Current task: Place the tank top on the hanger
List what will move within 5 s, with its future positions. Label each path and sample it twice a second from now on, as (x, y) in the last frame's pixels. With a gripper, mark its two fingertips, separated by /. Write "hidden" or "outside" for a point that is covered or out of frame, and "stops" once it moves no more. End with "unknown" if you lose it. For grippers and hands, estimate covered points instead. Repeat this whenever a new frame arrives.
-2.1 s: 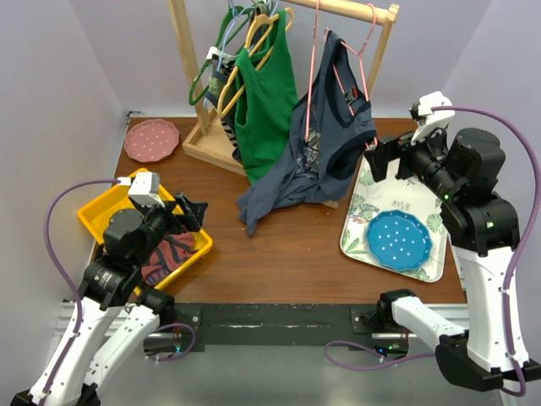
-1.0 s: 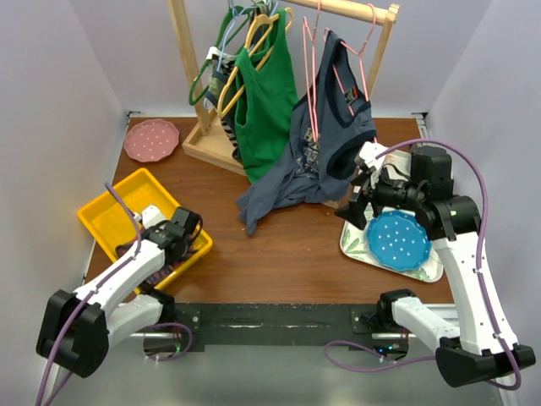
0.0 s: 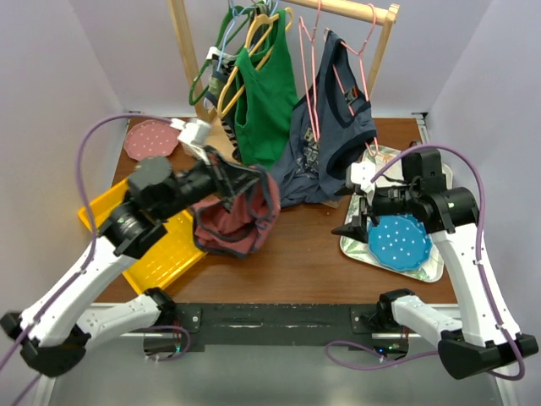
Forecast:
red tank top: (237, 214) (281, 232) (289, 236) (290, 236) (290, 236) (288, 232) (282, 222) (286, 230) (288, 234) stops
robot's left gripper: (259, 172)/(259, 172) (297, 185)/(297, 185) (262, 193)/(288, 203) (245, 243)/(266, 245) (258, 234)/(269, 233) (257, 224)/(257, 224) (229, 191)/(229, 191) (247, 230)/(247, 230) (241, 187)/(262, 196) (302, 86)/(324, 88) (308, 91)/(308, 91)
robot's right gripper: (331, 231)/(334, 195) (322, 240)/(325, 208) (318, 256)/(317, 224) (301, 242)/(308, 221) (303, 228)/(303, 227) (321, 230)/(321, 230) (347, 193)/(347, 193) (341, 224)/(341, 224) (336, 219)/(350, 194) (331, 223)/(344, 200) (329, 223)/(342, 200)

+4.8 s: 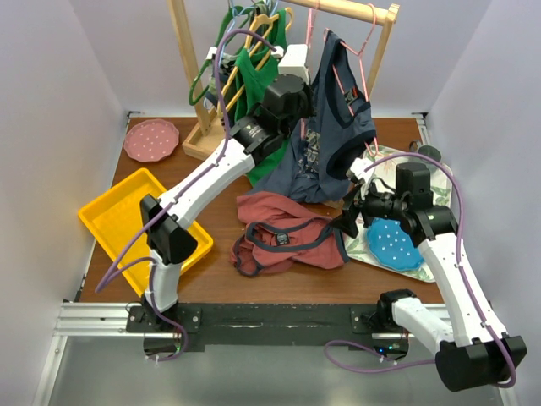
pink wire hanger: (308, 68) (297, 66) (270, 126) (254, 187) (250, 198) (247, 184) (265, 185) (274, 227) (274, 241) (285, 244) (300, 246)
robot's left gripper: (309, 92)/(311, 92) (300, 85)/(300, 85) (256, 158)/(256, 158) (245, 221)/(245, 221) (250, 223)/(250, 223) (250, 221)/(250, 221) (223, 215)/(240, 240) (238, 213)/(248, 245) (258, 228)/(259, 256) (271, 242)/(271, 242) (279, 247)/(280, 251)
robot's right gripper: (329, 223)/(343, 199) (329, 226)/(340, 202) (332, 221)/(338, 192) (269, 217)/(274, 192) (231, 195)/(252, 182) (233, 202)/(234, 201) (266, 208)/(266, 208) (295, 256)/(295, 256) (293, 256)/(293, 255) (305, 240)/(305, 239) (309, 243)/(309, 243)

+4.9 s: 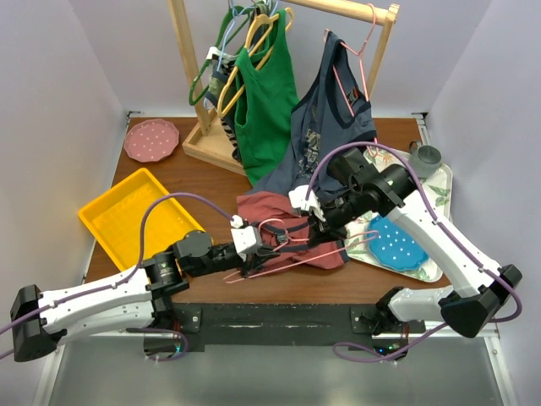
pink wire hanger: (295, 249) (318, 236) (331, 230) (320, 232) (304, 226) (295, 226) (289, 233) (265, 234) (248, 235) stops
robot's left gripper: (279, 251)/(279, 251) (236, 215)/(260, 229) (235, 231)/(254, 237) (252, 227)/(253, 228) (264, 209)/(268, 212) (236, 203)/(254, 235) (269, 244)/(269, 245) (250, 254)/(251, 255) (241, 250)/(242, 251) stops
robot's right gripper: (308, 244)/(307, 244) (333, 227)/(333, 227) (343, 230)/(343, 230) (329, 233)/(329, 232) (312, 222)/(312, 222) (311, 223)/(311, 223) (306, 231)/(306, 231) (312, 201)/(316, 171) (308, 230)/(319, 211) (305, 225)/(309, 218) (309, 199)/(309, 199)

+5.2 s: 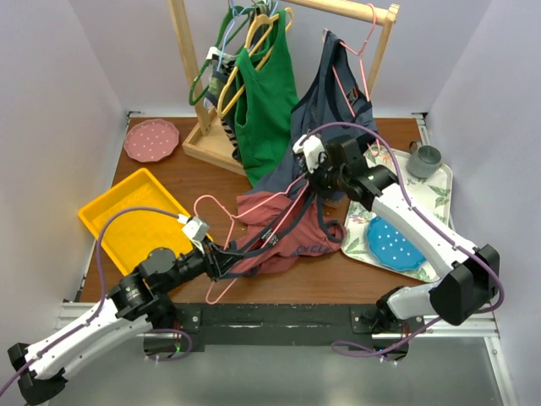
red tank top: (285, 231) (287, 227) (286, 231) (284, 234) (283, 234) (283, 234) (285, 234) (283, 220) (297, 177) (296, 149) (296, 141)
pink wire hanger: (249, 230) (252, 227) (257, 229) (264, 229) (269, 230) (267, 230) (269, 229) (297, 186) (325, 117) (332, 79) (331, 66)
robot's left gripper: (242, 254)/(243, 254) (242, 249)/(243, 249) (249, 248)/(249, 248) (254, 240)/(255, 241) (255, 238)/(256, 239) (254, 239)/(255, 239) (245, 231)/(251, 247) (194, 206)/(221, 231) (190, 217)/(217, 237) (189, 218)/(215, 237) (193, 216)/(219, 234)
robot's right gripper: (313, 186)/(313, 186) (319, 170)/(319, 170) (309, 179)/(310, 177) (318, 211)/(316, 175) (323, 231)/(314, 201) (323, 233)/(315, 206) (313, 229)/(313, 228) (341, 218)/(341, 217) (345, 158)/(346, 157) (338, 119)/(339, 119) (340, 97)/(341, 97)

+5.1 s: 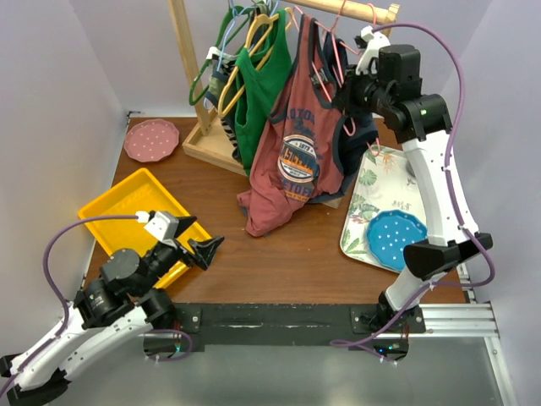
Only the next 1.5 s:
pink wire hanger: (330, 63) (328, 74) stops
robot's left gripper: (197, 217)/(223, 235) (203, 213)/(229, 231) (176, 191)/(206, 205) (155, 178)/(187, 193)
robot's right gripper: (336, 101)/(337, 101) (336, 114)/(370, 97) (400, 131)/(446, 124) (409, 138)/(455, 136)

